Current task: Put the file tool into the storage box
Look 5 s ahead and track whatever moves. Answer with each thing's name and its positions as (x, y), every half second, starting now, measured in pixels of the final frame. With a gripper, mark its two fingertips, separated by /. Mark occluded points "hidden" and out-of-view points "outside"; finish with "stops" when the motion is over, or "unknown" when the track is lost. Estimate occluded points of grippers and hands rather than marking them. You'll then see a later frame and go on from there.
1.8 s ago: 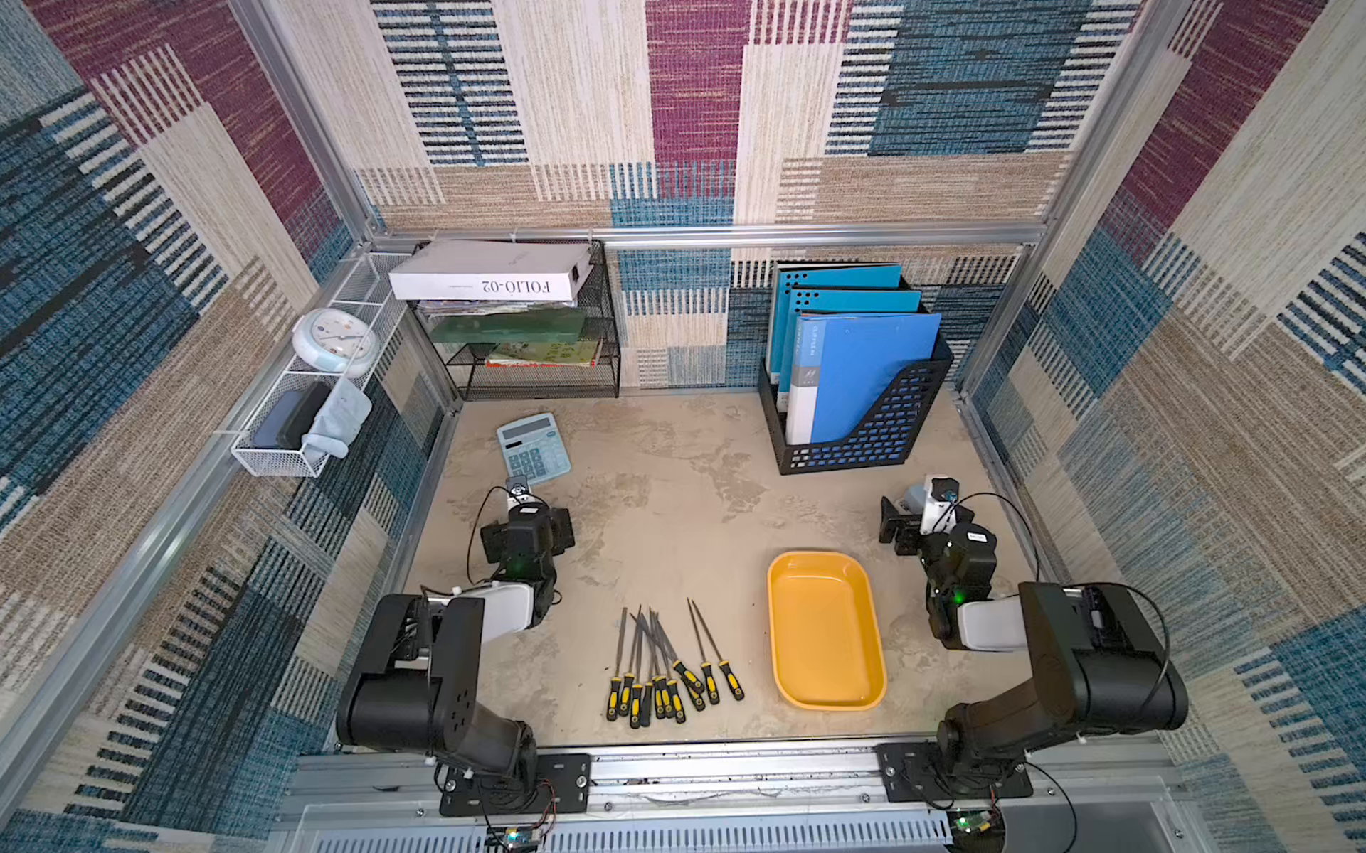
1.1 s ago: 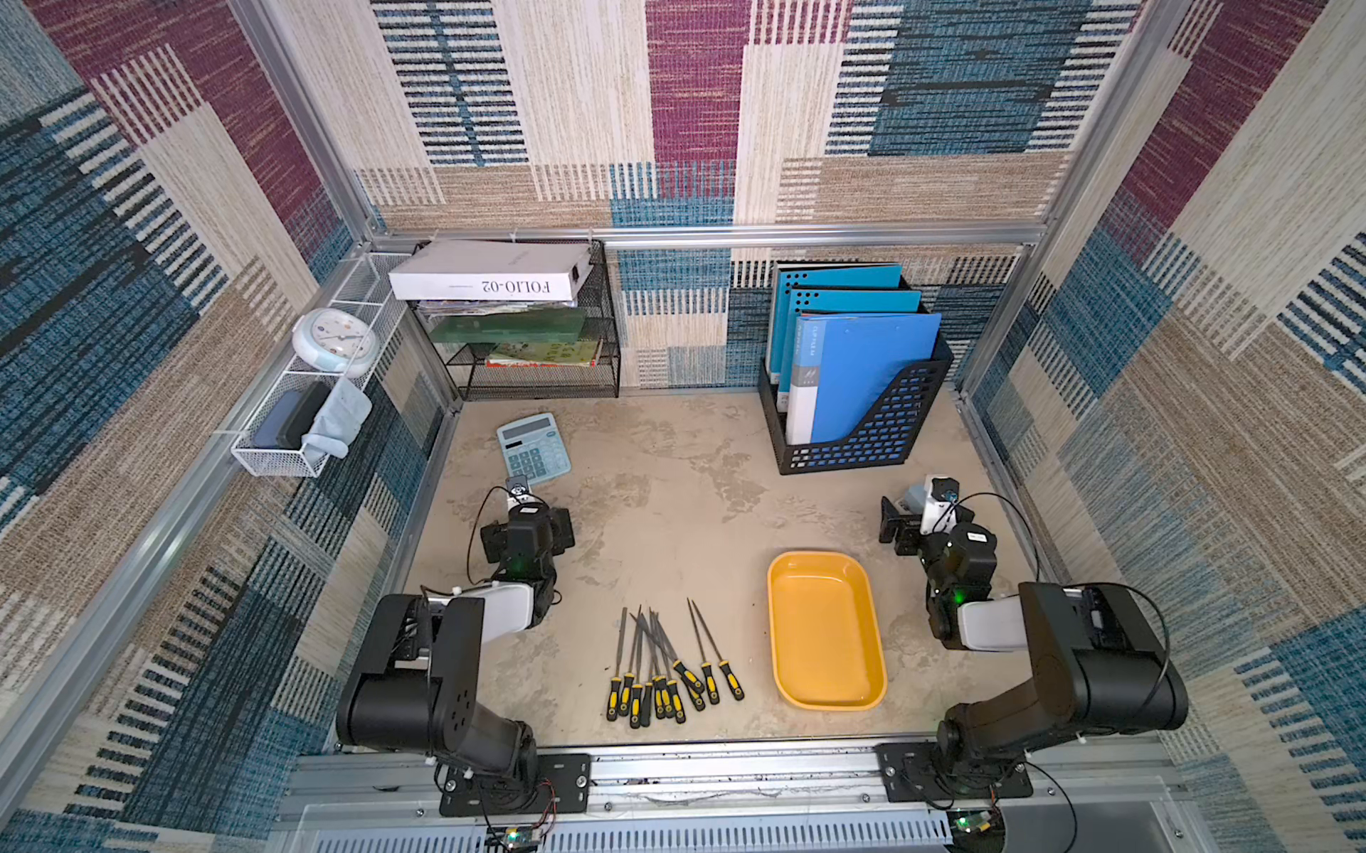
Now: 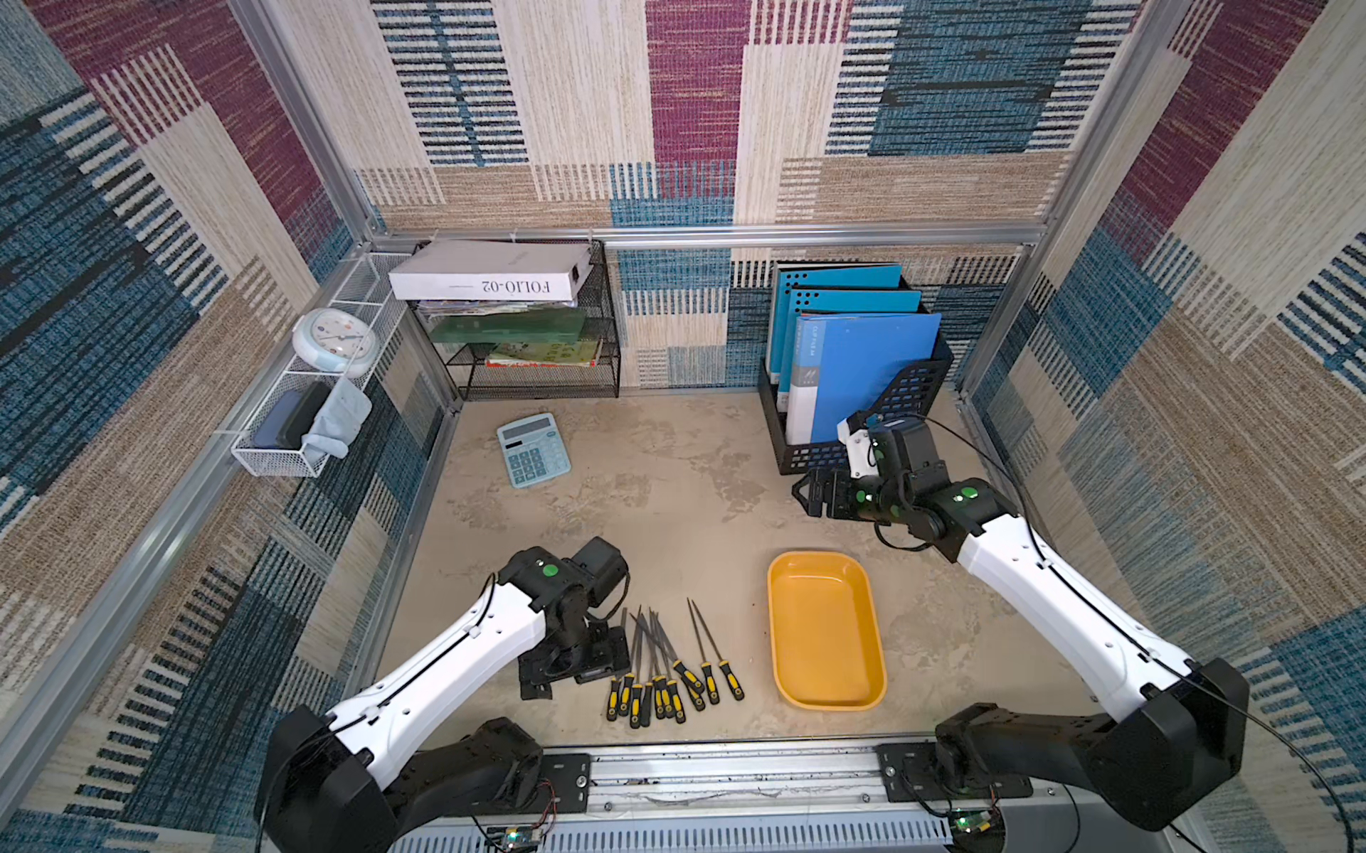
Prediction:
file with black and yellow handle: (617, 670) (617, 670) (617, 670) (613, 670) (609, 667) (623, 629) (667, 600) (685, 589) (687, 589) (704, 585) (764, 609)
robot's left gripper: (551, 693)/(616, 675) (574, 709)/(621, 699) (584, 708)/(622, 699) (584, 712)/(616, 704) (599, 713)/(610, 711) (624, 673)/(635, 671) (679, 647)/(689, 646) (685, 648)/(695, 647) (687, 647)/(697, 646) (684, 646)/(703, 643) (627, 650)/(684, 636)
robot's right gripper: (794, 489)/(839, 493) (783, 512)/(817, 514) (786, 521)/(818, 522) (786, 525)/(817, 526) (786, 526)/(814, 527) (759, 517)/(786, 519) (708, 528)/(724, 535) (684, 555)/(698, 560) (682, 563)/(695, 566) (683, 563)/(684, 563) (772, 574)/(773, 575)

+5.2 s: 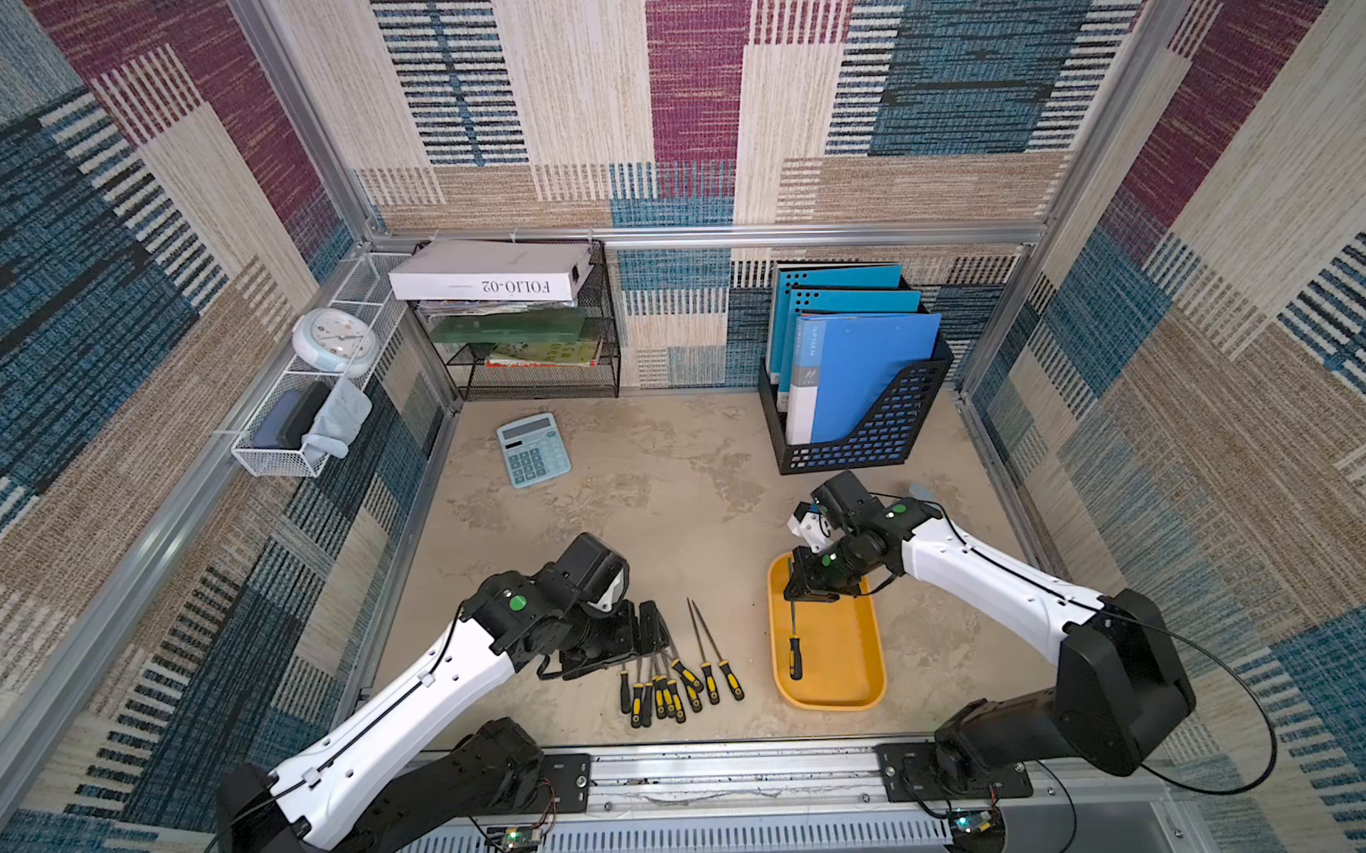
file with black and yellow handle: (625, 665) (625, 665) (625, 665) (625, 665) (621, 667) (640, 639) (676, 617) (710, 607) (735, 600) (800, 616) (813, 638)
robot's left gripper: (610, 660)/(667, 642) (592, 677)/(649, 654) (582, 691)/(640, 664) (595, 695)/(634, 677) (609, 694)/(628, 687) (627, 672)/(632, 670) (700, 633)/(706, 632) (714, 636)/(720, 635) (693, 635)/(734, 628) (645, 649)/(694, 636) (623, 667)/(672, 651)
robot's right gripper: (787, 596)/(788, 596) (797, 616)/(799, 616) (793, 623)/(805, 624) (785, 591)/(803, 592) (785, 590)/(800, 591) (771, 579)/(788, 581) (719, 562)/(732, 566) (702, 569)/(712, 573) (716, 566)/(717, 566) (797, 580)/(799, 581) (804, 606)/(806, 606)

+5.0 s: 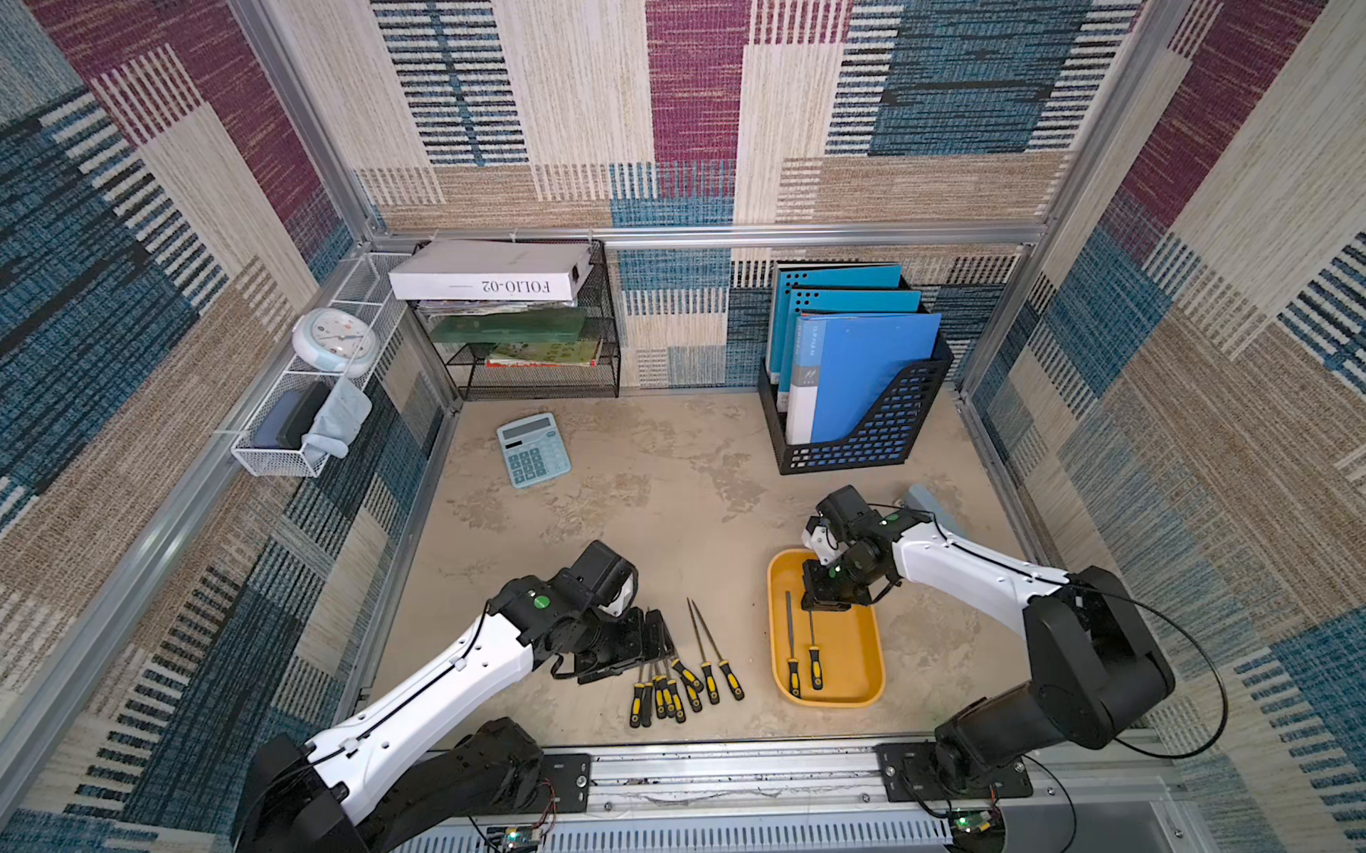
file with black and yellow handle: (638, 678) (638, 678) (638, 678) (638, 678) (621, 678) (639, 651) (692, 629) (720, 623) (734, 618) (795, 623) (825, 639)
robot's left gripper: (623, 667)/(672, 651) (608, 683)/(659, 665) (597, 707)/(640, 693) (608, 705)/(642, 697) (609, 710)/(624, 707) (620, 694)/(629, 693) (693, 655)/(702, 655) (718, 654)/(727, 655) (722, 648)/(744, 649) (671, 644)/(726, 639) (632, 662)/(688, 651)
robot's right gripper: (804, 606)/(806, 606) (797, 611)/(806, 612) (793, 593)/(809, 595) (793, 592)/(808, 593) (794, 591)/(807, 592) (779, 582)/(796, 584) (730, 564)/(744, 569) (725, 579)/(737, 583) (724, 581)/(724, 582) (801, 576)/(802, 576) (818, 608)/(819, 608)

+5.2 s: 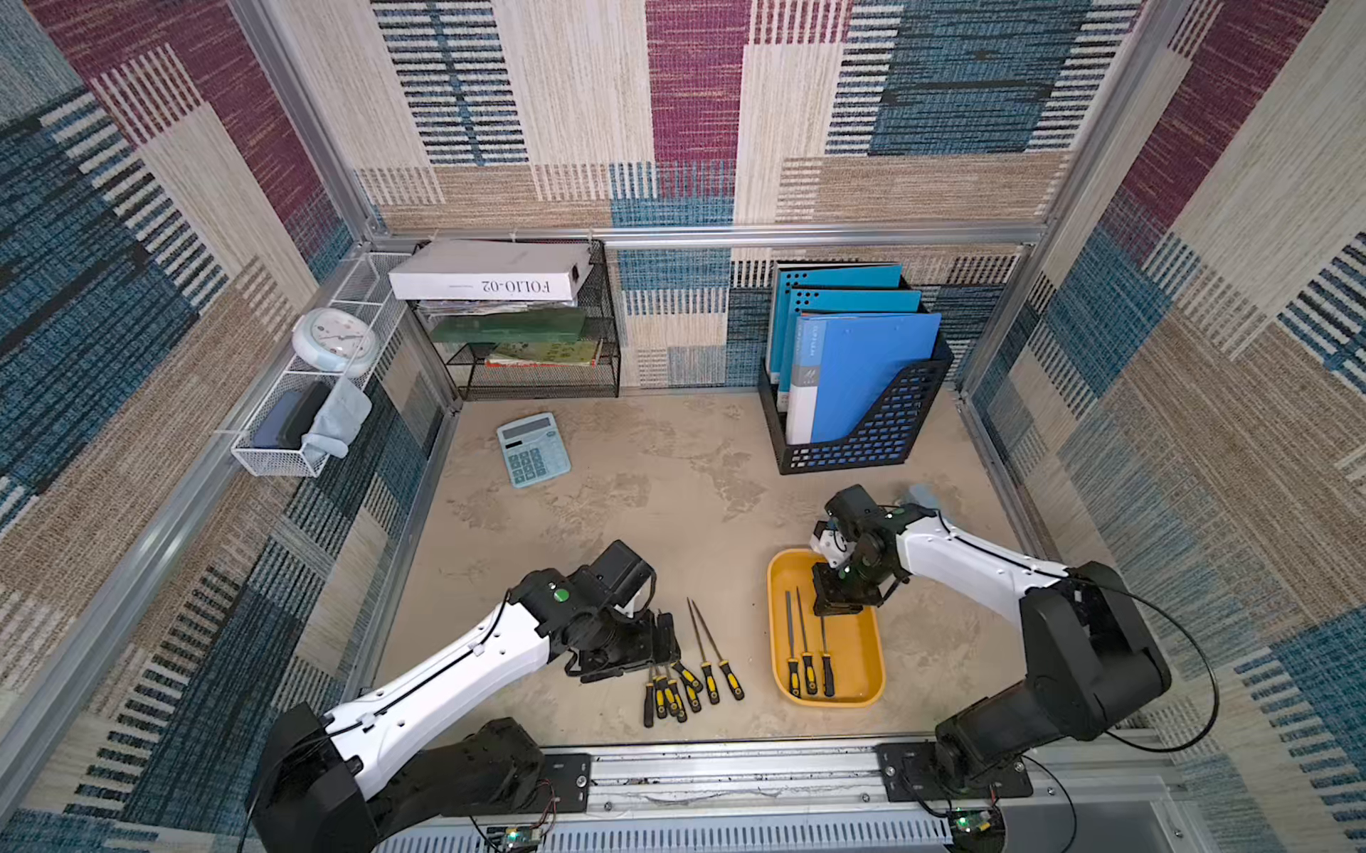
file with black and yellow handle: (660, 670) (660, 670) (660, 670) (660, 670) (660, 670) (664, 664) (684, 651) (717, 636) (731, 639) (767, 639) (826, 637)
robot's left gripper: (623, 669)/(679, 656) (612, 693)/(657, 680) (635, 705)/(667, 694) (656, 701)/(679, 693) (662, 701)/(675, 697) (663, 700)/(671, 697) (670, 685)/(679, 684) (717, 664)/(726, 664) (728, 661)/(737, 661) (694, 657)/(755, 656) (636, 669)/(696, 656)
robot's right gripper: (817, 612)/(818, 612) (809, 610)/(824, 611) (808, 592)/(823, 592) (811, 596)/(825, 596) (812, 598)/(825, 598) (811, 597)/(823, 596) (776, 582)/(792, 584) (736, 573)/(747, 578) (726, 587)/(736, 592) (751, 578)/(752, 578) (819, 597)/(820, 597)

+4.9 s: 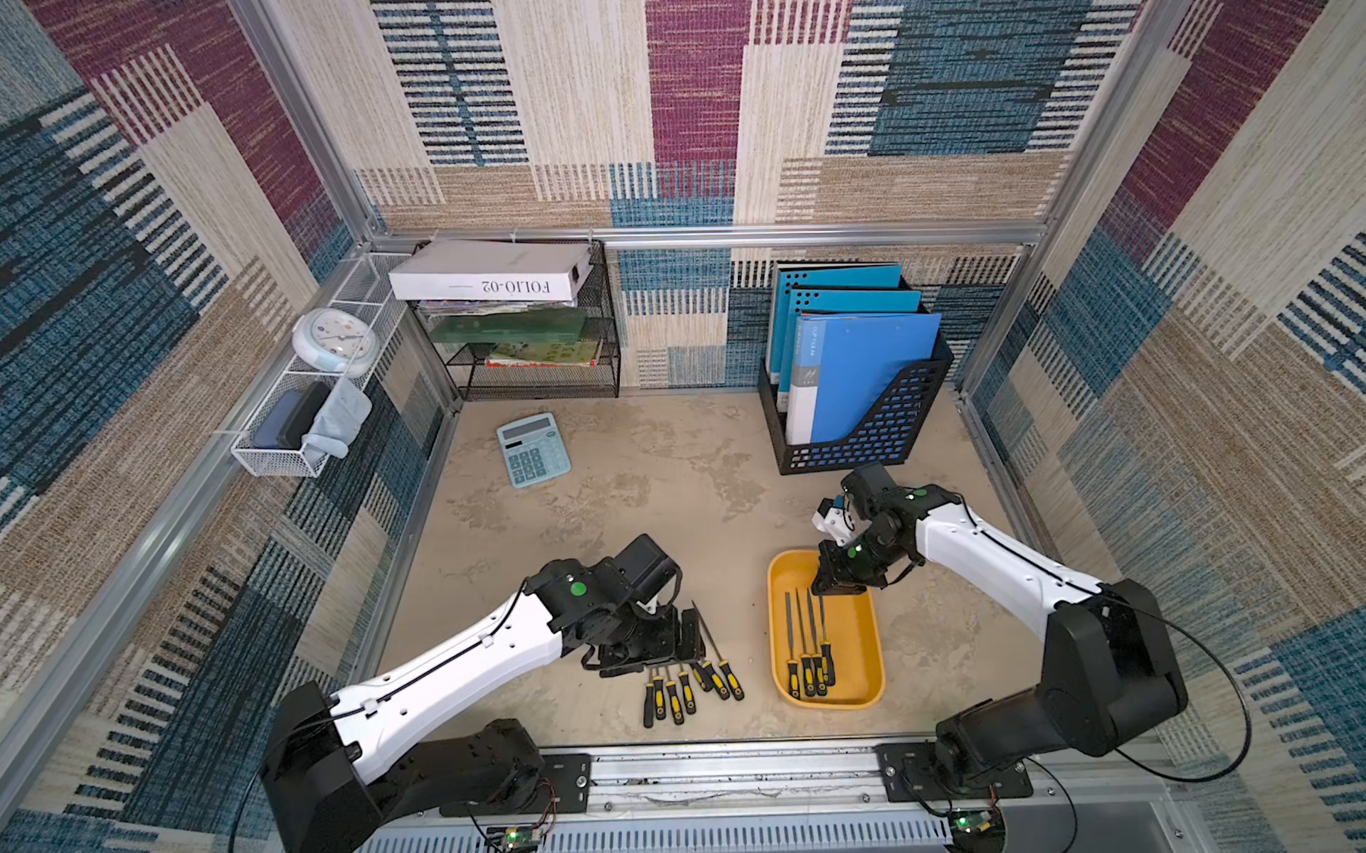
file with black and yellow handle: (649, 678) (649, 678) (649, 678) (649, 678) (647, 678) (638, 678) (636, 672) (702, 618) (720, 616) (721, 616) (798, 616)
robot's left gripper: (644, 665)/(704, 653) (624, 682)/(684, 666) (613, 692)/(673, 675) (602, 712)/(651, 697) (614, 710)/(652, 702) (625, 712)/(647, 708) (632, 704)/(641, 703) (704, 663)/(712, 662) (722, 657)/(729, 656) (723, 658)/(731, 658) (666, 659)/(719, 651)
robot's right gripper: (814, 591)/(815, 591) (823, 612)/(824, 612) (816, 611)/(824, 611) (812, 591)/(824, 592) (813, 590)/(824, 591) (814, 590)/(823, 591) (798, 585)/(813, 587) (747, 565)/(756, 571) (725, 586)/(733, 590) (715, 586)/(715, 587) (788, 574)/(789, 575)

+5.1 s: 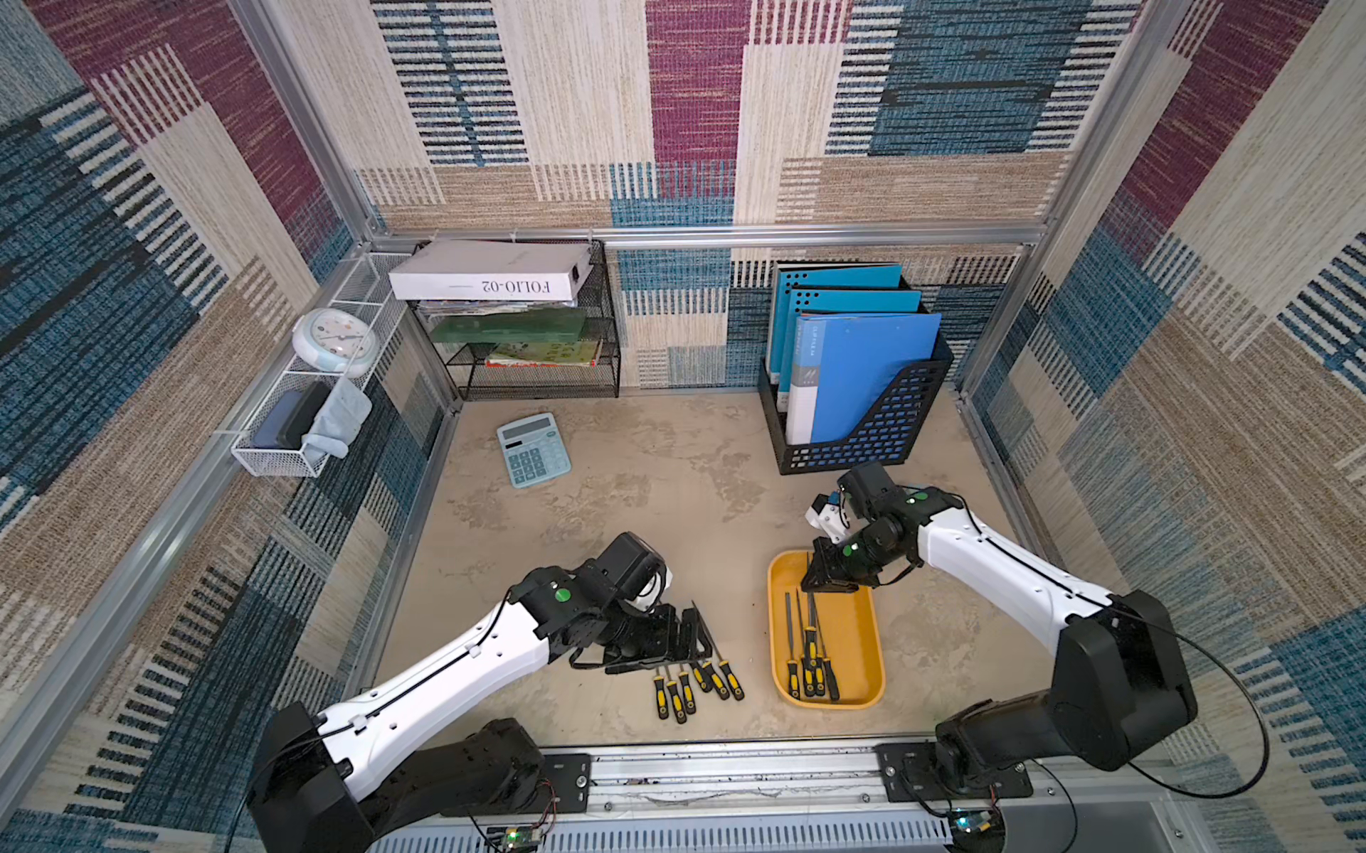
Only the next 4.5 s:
file with black and yellow handle: (813, 616) (843, 644) stops
file with black and yellow handle: (655, 672) (655, 672) (655, 672) (655, 672) (655, 672) (655, 672) (652, 670) (678, 656) (712, 640) (727, 635)
robot's left gripper: (656, 662)/(710, 652) (636, 667)/(692, 655) (628, 675)/(684, 662) (619, 692)/(673, 676) (628, 697)/(666, 688) (632, 702)/(665, 699) (647, 704)/(656, 703) (680, 679)/(688, 678) (720, 661)/(728, 661) (727, 663)/(735, 663)
robot's right gripper: (804, 587)/(806, 587) (835, 614)/(837, 614) (828, 616)/(831, 616) (821, 609)/(835, 609) (819, 593)/(831, 593) (819, 595)/(830, 595) (817, 597)/(827, 597) (766, 585)/(780, 591) (731, 592)/(742, 598) (721, 589)/(726, 592)

